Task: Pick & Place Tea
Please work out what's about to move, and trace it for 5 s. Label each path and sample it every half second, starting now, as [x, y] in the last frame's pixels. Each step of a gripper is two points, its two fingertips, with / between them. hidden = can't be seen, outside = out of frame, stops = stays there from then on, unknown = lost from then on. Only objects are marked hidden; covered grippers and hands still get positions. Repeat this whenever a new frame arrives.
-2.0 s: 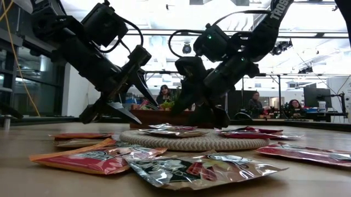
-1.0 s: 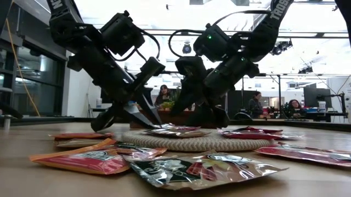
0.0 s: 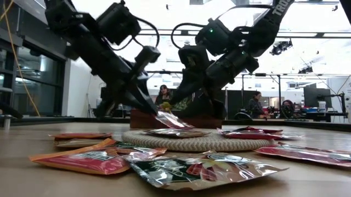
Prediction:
red tea packet: [172, 120] [157, 99] [147, 78] [141, 68] [141, 73] [148, 84] [150, 94] [145, 109] [144, 110] [145, 108] [147, 105]
robot's left gripper: [158, 114]/[158, 114] [148, 82]/[148, 82] [128, 71]/[128, 71] [133, 59]/[133, 59] [135, 64]/[135, 64] [142, 74]/[142, 74] [145, 84]/[145, 84] [142, 102]/[142, 102] [141, 103]/[141, 103] [142, 100]/[142, 100] [144, 95]/[144, 95]
robot's right gripper: [171, 103]/[178, 116] [169, 96]/[175, 109] [170, 86]/[175, 101] [179, 63]/[181, 76] [204, 21]/[204, 29] [206, 15]/[207, 24] [206, 16]/[207, 24] [206, 15]/[207, 24] [206, 15]/[207, 24] [207, 17]/[208, 26] [207, 18]/[208, 27]

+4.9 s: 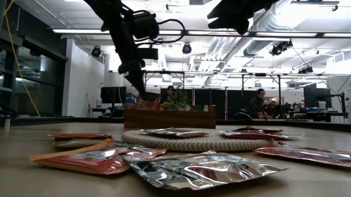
robot's left gripper: [145, 94]/[145, 94] [143, 96]/[143, 96] [143, 95]/[142, 96] [148, 85]/[148, 85] [152, 83]/[152, 83] [155, 93]/[155, 93] [155, 95]/[155, 95] [154, 95]/[154, 95] [150, 96]/[150, 96] [150, 102]/[150, 102] [149, 100]/[149, 100]

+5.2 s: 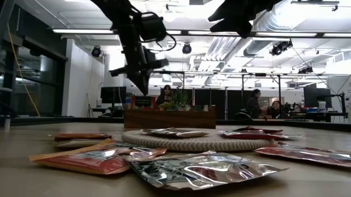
robot's left gripper: [147, 94]/[147, 94] [145, 89]/[145, 89] [137, 94]/[137, 94] [139, 102]/[139, 102] [137, 108]/[137, 108] [141, 106]/[141, 106] [148, 80]/[148, 80] [144, 93]/[144, 93] [142, 109]/[142, 109] [146, 105]/[146, 105] [150, 103]/[150, 103]

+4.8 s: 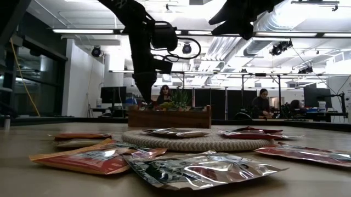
robot's left gripper: [150, 103]/[150, 103] [146, 102]/[146, 102] [143, 84]/[143, 84] [142, 73]/[142, 73] [129, 51]/[129, 51] [108, 48]/[108, 48] [79, 65]/[79, 65] [59, 101]/[59, 101] [61, 100]/[61, 100] [82, 94]/[82, 94] [84, 124]/[84, 124]
robot's right gripper: [209, 24]/[211, 33] [209, 24]/[211, 33] [214, 31]/[216, 40] [221, 32]/[221, 43] [231, 34]/[230, 46] [231, 29]/[228, 41] [228, 23]/[227, 37] [201, 13]/[203, 32] [178, 24]/[181, 45] [176, 51]/[178, 69] [180, 46]/[179, 65]

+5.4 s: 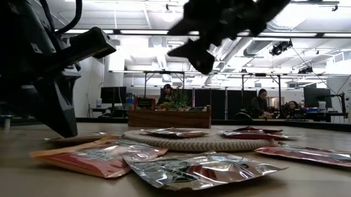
orange tea packet: [82, 136] [82, 136] [82, 136] [82, 136] [83, 136] [85, 136] [89, 135] [88, 136] [85, 134] [103, 107] [126, 74]
robot's left gripper: [69, 142]/[69, 142] [54, 155]/[54, 155] [57, 154]/[57, 154] [60, 153]/[60, 153] [63, 152]/[63, 152] [64, 151]/[64, 151] [65, 151]/[65, 151] [66, 151]/[66, 151] [67, 137]/[72, 135] [73, 99]/[89, 88] [79, 55]/[92, 44]
robot's right gripper: [166, 31]/[166, 50] [146, 79]/[152, 97] [131, 90]/[139, 108] [130, 89]/[138, 111] [114, 106]/[125, 129] [112, 124]/[124, 145] [114, 132]/[122, 142] [113, 131]/[114, 131] [112, 126]/[112, 126] [116, 105]/[116, 105] [141, 58]/[141, 58]

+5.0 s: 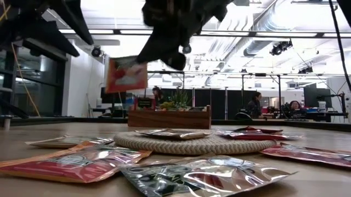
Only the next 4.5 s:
orange tea packet: [126, 74] [152, 49] [163, 57] [170, 72] [172, 85] [171, 95] [172, 102] [172, 109] [172, 110] [172, 112]
robot's left gripper: [79, 55]/[92, 44] [74, 46]/[84, 38] [76, 27]/[81, 20] [76, 18]/[81, 10] [83, 7]/outside [84, 5]/outside [83, 4]/outside [83, 4]/outside [83, 5]/outside [80, 7]/outside
robot's right gripper: [141, 58]/[141, 58] [162, 40]/[162, 40] [172, 50]/[172, 50] [182, 64]/[182, 64] [181, 77]/[181, 77] [179, 86]/[179, 86] [178, 96]/[178, 96] [178, 100]/[178, 100] [177, 99]/[180, 102] [177, 84]/[180, 88]

